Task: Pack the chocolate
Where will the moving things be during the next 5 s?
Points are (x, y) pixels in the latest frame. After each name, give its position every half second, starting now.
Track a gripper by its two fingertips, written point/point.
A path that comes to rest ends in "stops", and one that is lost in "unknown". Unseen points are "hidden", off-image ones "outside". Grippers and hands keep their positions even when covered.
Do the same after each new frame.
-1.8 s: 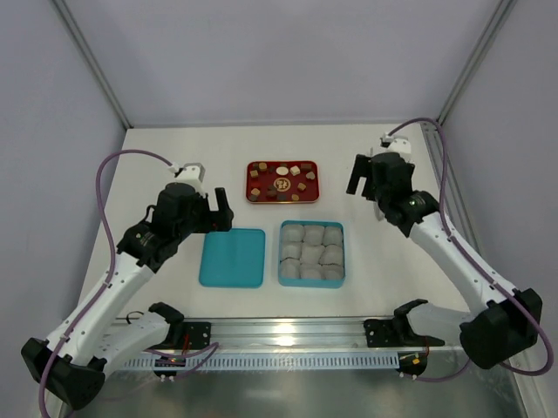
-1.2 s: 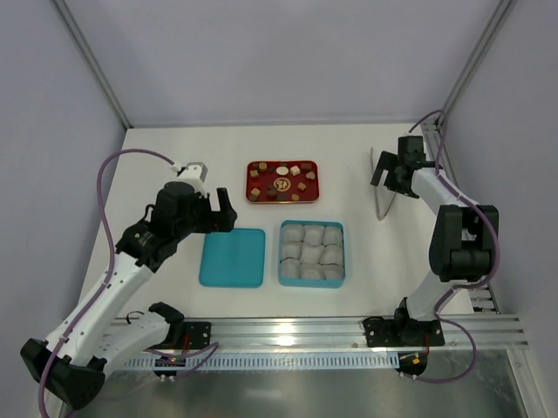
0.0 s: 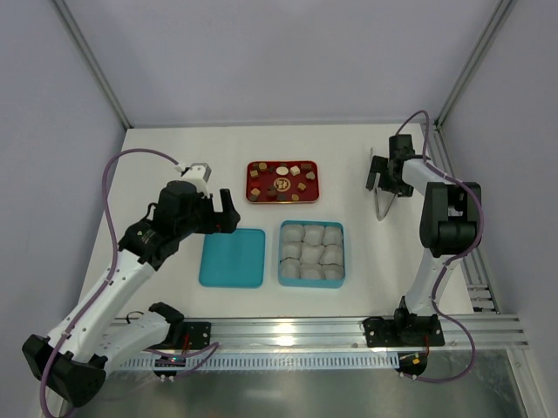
metal tongs: (385, 184) (381, 183) (377, 183) (376, 178) (374, 171) (343, 178) (320, 186) (318, 193) (317, 199) stops
robot's right gripper: (372, 190)/(398, 196) (373, 195)/(397, 200) (376, 196)/(391, 199) (371, 187)/(385, 189) (368, 180)/(381, 182) (341, 185)/(353, 185) (316, 193)/(326, 192) (315, 203)/(324, 201) (314, 205)/(323, 203) stops

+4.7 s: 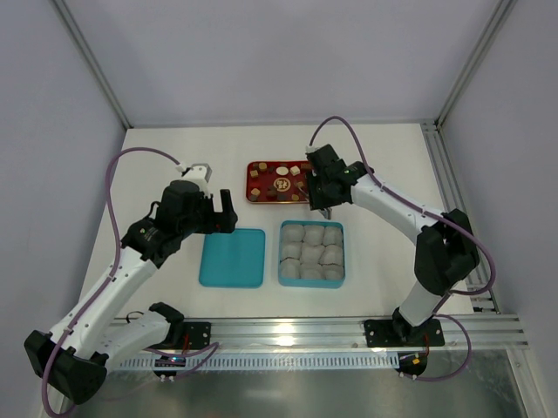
metal tongs: (316, 199) (316, 200) (316, 198) (316, 195) (319, 198) (321, 215) (320, 241) (320, 242) (320, 244) (318, 240) (306, 212)
caramel square chocolate: (300, 185) (302, 185) (304, 184) (302, 179) (303, 182) (298, 196) (295, 224) (296, 229) (297, 234) stops
robot's right gripper: (313, 207)/(323, 205) (313, 208)/(321, 206) (314, 206)/(321, 205) (316, 201)/(323, 200) (318, 203)/(326, 202) (323, 222)/(330, 220) (322, 249)/(330, 247) (322, 254)/(330, 251) (321, 254)/(331, 251) (321, 251)/(332, 248) (303, 213)/(314, 209)

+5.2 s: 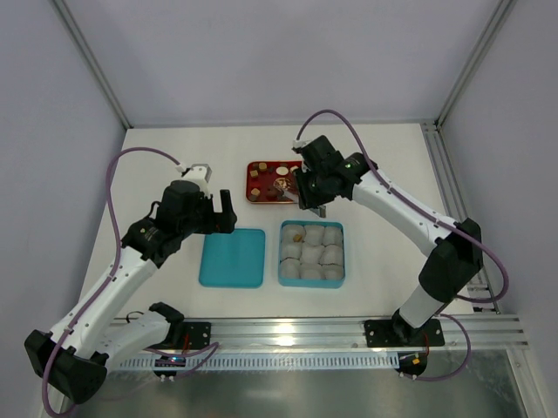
metal tongs: (301, 199) (290, 198) (289, 197) (289, 197) (289, 196) (291, 195) (305, 194) (336, 227) (339, 247) stops
brown oval chocolate: (272, 193) (272, 193) (272, 193) (272, 193) (274, 191) (276, 186) (286, 179) (312, 209) (317, 233) stops
robot's right gripper: (301, 206)/(311, 203) (291, 206)/(302, 202) (287, 205)/(298, 201) (286, 206)/(297, 202) (288, 208)/(295, 205) (290, 202)/(296, 199) (304, 196)/(310, 194) (340, 239)/(347, 236) (339, 255)/(346, 253) stops

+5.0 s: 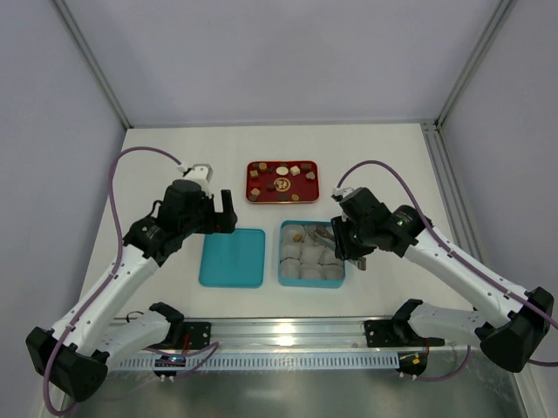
metal tongs: (337, 246) (320, 215) (299, 191) (291, 188) (290, 190) (290, 192) (291, 189) (292, 187) (302, 187) (321, 198) (349, 236)
small dark chocolate: (271, 187) (271, 187) (271, 187) (271, 187) (272, 187) (273, 185) (274, 182) (276, 179) (282, 176) (298, 183) (327, 222)
robot's right gripper: (337, 254)/(347, 251) (325, 223)/(335, 220) (294, 195)/(304, 192) (289, 195)/(299, 191) (288, 200)/(299, 195) (289, 199)/(297, 196) (290, 199)/(296, 196) (291, 196)/(297, 194) (296, 189)/(302, 187) (324, 203)/(331, 200) (353, 245)/(360, 243)

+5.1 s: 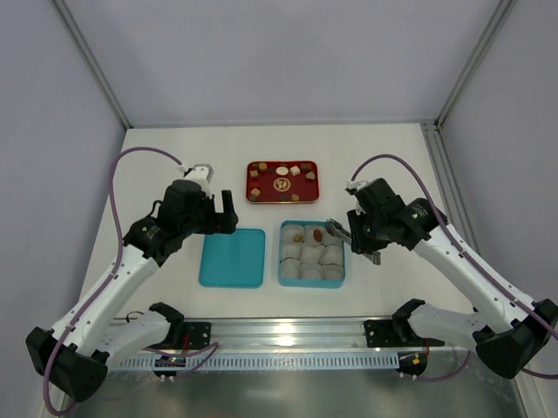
metal tongs: (352, 240) (352, 246) (347, 232) (329, 205) (306, 187) (309, 194) (312, 198) (313, 196) (315, 192) (317, 189) (325, 202)
small dark chocolate: (330, 226) (330, 232) (330, 237) stops
caramel round chocolate: (295, 198) (295, 198) (295, 198) (295, 198) (295, 198) (295, 198) (295, 197) (296, 192) (297, 186) (297, 182) (301, 190)
robot's right gripper: (354, 248)/(361, 246) (353, 254)/(362, 251) (353, 252)/(362, 250) (325, 210)/(335, 207) (303, 194)/(312, 191) (310, 206)/(319, 203) (311, 206)/(320, 203) (314, 203)/(321, 201) (315, 196)/(322, 194) (316, 194)/(323, 192) (329, 208)/(336, 207)

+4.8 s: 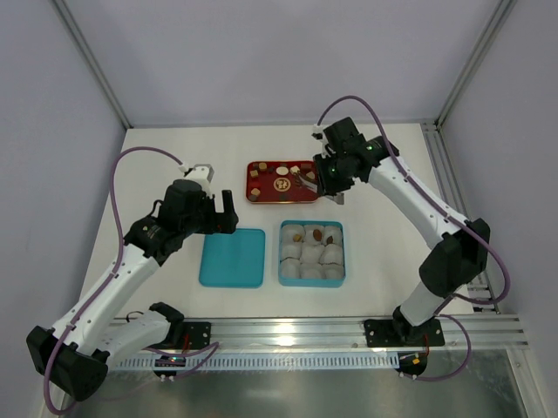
metal tongs: (318, 186) (331, 217) (324, 247) (320, 252) (319, 253) (313, 223) (305, 182) (299, 172) (298, 176) (300, 177) (303, 176)
caramel round chocolate: (297, 177) (305, 204) (297, 234) (294, 243) (293, 251) stops
robot's right gripper: (319, 195)/(326, 193) (333, 225)/(340, 223) (327, 254)/(334, 252) (322, 262)/(330, 259) (320, 263)/(330, 259) (327, 243)/(338, 239) (310, 185)/(322, 182) (297, 180)/(309, 177) (297, 184)/(306, 182) (296, 184)/(302, 183) (300, 187)/(306, 186)

